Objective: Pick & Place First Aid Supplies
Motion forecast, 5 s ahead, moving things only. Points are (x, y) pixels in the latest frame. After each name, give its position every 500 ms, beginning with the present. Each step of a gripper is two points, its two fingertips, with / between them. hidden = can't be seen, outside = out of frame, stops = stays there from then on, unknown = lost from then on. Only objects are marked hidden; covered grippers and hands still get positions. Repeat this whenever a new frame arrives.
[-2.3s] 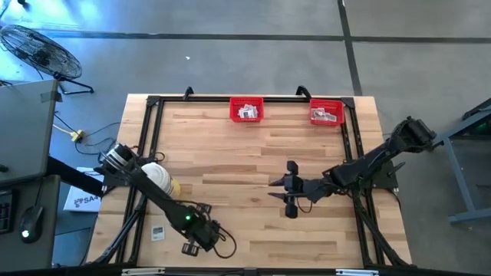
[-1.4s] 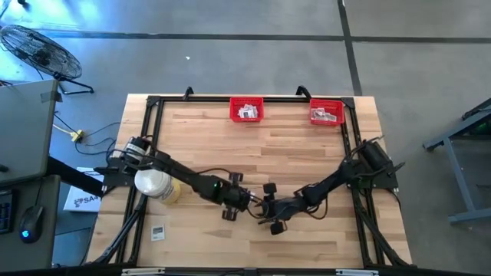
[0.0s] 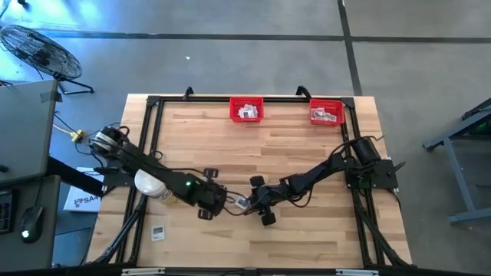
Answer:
small white sachet: (242, 202) (240, 198) (243, 196) (241, 199) (240, 198) (242, 196) (243, 189) (244, 154) (245, 120) (245, 112) (245, 112)
robot's right gripper: (250, 207)/(248, 199) (248, 201)/(246, 193) (251, 203)/(249, 195) (237, 206)/(237, 197) (236, 202)/(238, 194) (236, 201)/(238, 193) (240, 195)/(240, 195) (236, 187)/(236, 187) (238, 132)/(238, 132) (245, 110)/(245, 110) (244, 108)/(247, 106)

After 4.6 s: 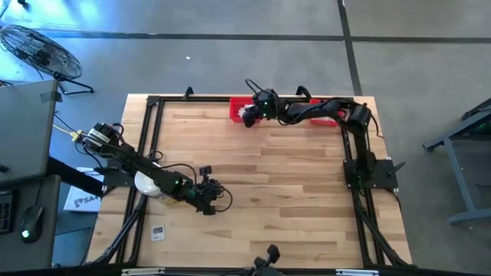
small white sachet: (158, 233) (158, 233) hidden hidden hidden (222, 205) (228, 197) (230, 193) (228, 196) (227, 198) (227, 201)
robot's left gripper: (224, 188)/(224, 190) (221, 190)/(221, 192) (191, 232)/(191, 232) (154, 236)/(154, 237) (158, 238)/(158, 238) (199, 224)/(199, 224) (225, 198)/(225, 198) (228, 200)/(228, 200) (212, 191)/(212, 191) (214, 173)/(214, 173) (220, 168)/(220, 168)
robot's right gripper: (245, 110)/(245, 110) (243, 106)/(246, 104) (234, 128)/(235, 124) (233, 161)/(234, 156) (234, 176)/(235, 171) (232, 189)/(232, 185) (244, 198)/(242, 191) (245, 199)/(240, 191) (234, 200)/(230, 192) (224, 204)/(223, 194) (224, 205)/(223, 197)

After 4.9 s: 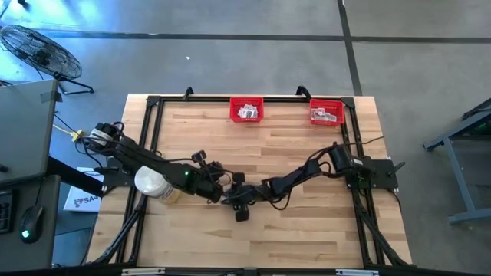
small white sachet: (227, 200) (229, 207) (230, 208) (230, 208) (236, 187) (245, 162) (254, 136) (247, 113) stops
robot's left gripper: (220, 168)/(220, 168) (221, 169)/(221, 169) (218, 171)/(218, 171) (220, 171)/(220, 171) (220, 170)/(220, 170) (220, 170)/(220, 170) (222, 167)/(222, 167) (223, 164)/(223, 164) (229, 158)/(229, 158) (236, 141)/(236, 141) (237, 127)/(237, 127)
robot's right gripper: (224, 203)/(223, 195) (229, 216)/(227, 209) (229, 202)/(228, 194) (230, 203)/(229, 198) (232, 198)/(232, 196) (236, 184)/(236, 184) (258, 129)/(258, 129) (248, 100)/(248, 100) (248, 103)/(249, 102) (259, 115)/(259, 115) (285, 139)/(285, 139)

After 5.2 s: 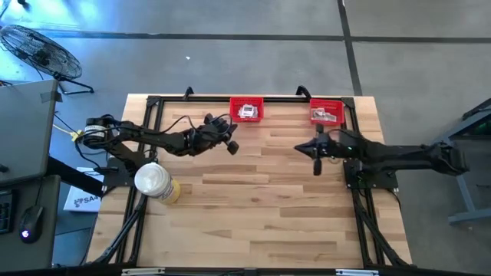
yellow wipes canister with white lid: (157, 183) (157, 183) (157, 183) (157, 183) (157, 183) (157, 183) (157, 183) (157, 184) (154, 189) (152, 193) (151, 194)
robot's left gripper: (237, 125)/(237, 125) (237, 125)/(237, 125) (239, 111)/(239, 111) (232, 96)/(232, 96) (233, 107)/(233, 107) (231, 114)/(231, 114) (217, 128)/(217, 128) (216, 142)/(216, 142) (212, 151)/(212, 151) (205, 170)/(205, 170) (197, 157)/(197, 157)
robot's right gripper: (293, 147)/(293, 147) (314, 154)/(314, 154) (315, 159)/(315, 159) stops

